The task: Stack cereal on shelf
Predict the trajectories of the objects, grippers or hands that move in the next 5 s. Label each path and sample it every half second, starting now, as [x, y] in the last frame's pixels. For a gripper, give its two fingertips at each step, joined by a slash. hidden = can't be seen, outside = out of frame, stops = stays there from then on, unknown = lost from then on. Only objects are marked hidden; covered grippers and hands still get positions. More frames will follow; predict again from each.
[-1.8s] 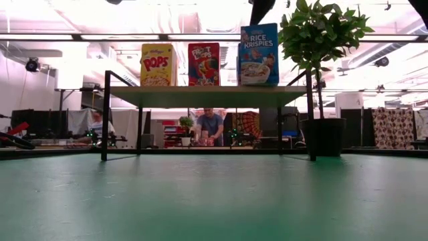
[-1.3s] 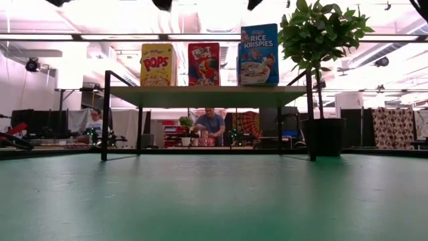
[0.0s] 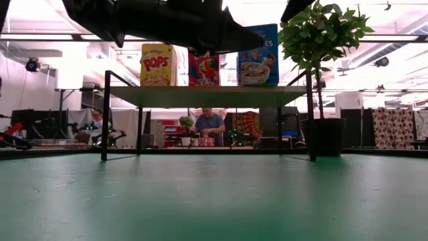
robot's left gripper: [252, 43]/[260, 40] [251, 49]/[258, 47] [247, 58]/[255, 58] [242, 66]/[251, 66] [245, 64]/[252, 64] [248, 56]/[251, 56] [236, 24]/[239, 22] [187, 15]/[187, 10] [146, 14]/[143, 5] outside outside
robot's right gripper: [282, 22]/[282, 22] [272, 46]/[272, 46] [273, 64]/[273, 64] [270, 61]/[270, 61] [270, 63]/[270, 63] [281, 67]/[281, 67] [275, 63]/[275, 63] [277, 57]/[277, 57] [270, 34]/[270, 34] stops

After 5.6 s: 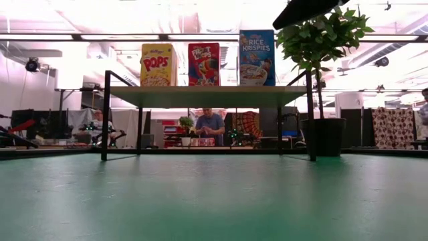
yellow Pops box: hidden hidden hidden hidden [47, 37] [154, 23] [153, 53] [153, 53] [154, 55] [154, 60] [154, 60]
robot's left gripper: outside outside outside outside outside outside [156, 34]/[150, 30] [153, 43]/[148, 39] [156, 42]/[150, 38] [159, 36]/[154, 31] outside
robot's right gripper: [274, 27]/[274, 27] [274, 27]/[274, 27] [275, 26]/[275, 26] [276, 25]/[276, 25] [276, 24]/[276, 25] [276, 24]/[276, 24] [274, 21]/[274, 21] [272, 19]/[272, 19] [272, 19]/[272, 19] [272, 19]/[272, 19] [270, 16]/[270, 16]

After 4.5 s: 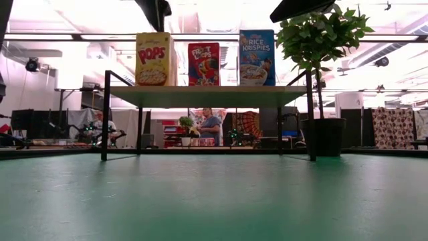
robot's left gripper: [159, 36]/[154, 31] outside outside [130, 33]/[115, 21] [121, 36]/[113, 27] [130, 37]/[123, 24] [135, 44]/[127, 29] [144, 40]/[137, 26] [152, 45]/[146, 33] [159, 47]/[154, 35] [166, 47]/[163, 34]
robot's right gripper: [272, 19]/[272, 19] [270, 16]/[270, 16] [263, 2]/[263, 2] outside outside outside [224, 14]/[224, 14] [233, 21]/[233, 21] [246, 11]/[246, 11] [256, 27]/[256, 27] [273, 20]/[273, 20]

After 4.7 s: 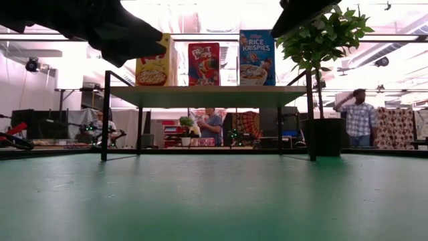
red Froot Loops box: hidden hidden hidden hidden hidden hidden hidden [200, 3] [202, 7] [217, 35] [215, 49]
robot's left gripper: [163, 49]/[159, 37] [166, 44]/[163, 30] [168, 37]/[166, 21] [170, 33]/[168, 16] [170, 33]/[168, 16] [159, 2]/outside outside outside outside stops
robot's right gripper: [271, 35]/[271, 35] [325, 8]/[324, 8] outside outside outside outside outside outside outside [225, 12]/[225, 14] [221, 33]/[220, 34]

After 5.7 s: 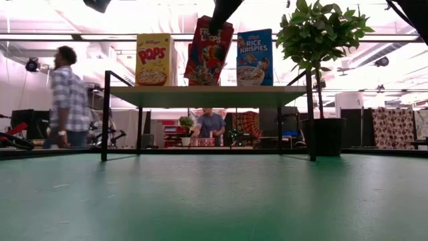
robot's left gripper: outside outside outside outside outside [142, 2]/outside [161, 32]/[159, 26] [181, 45]/[182, 43] [193, 66]/[196, 66] [191, 70]/[194, 69] [191, 70]/[194, 69]
robot's right gripper: [212, 33]/[212, 33] [206, 30]/[206, 31] [203, 29]/[204, 30] [203, 6]/[205, 10] [217, 3]/[217, 4] [205, 47]/[205, 47] [212, 59]/[212, 59] [242, 55]/[242, 55] [258, 62]/[259, 62] [259, 70]/[259, 70] [265, 71]/[265, 71]

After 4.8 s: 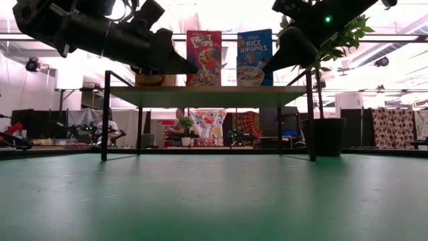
robot's left gripper: [191, 70]/[194, 69] [191, 70]/[194, 69] [192, 62]/[195, 61] [184, 26]/[186, 23] outside outside outside stops
robot's right gripper: [263, 70]/[263, 70] [267, 72]/[267, 72] [248, 48]/[248, 48] [240, 2]/[240, 2] [252, 27]/[252, 27] [252, 14]/[252, 14] [262, 26]/[262, 26] [263, 36]/[263, 36] [262, 27]/[262, 27] [232, 20]/[232, 20] [232, 36]/[232, 36]

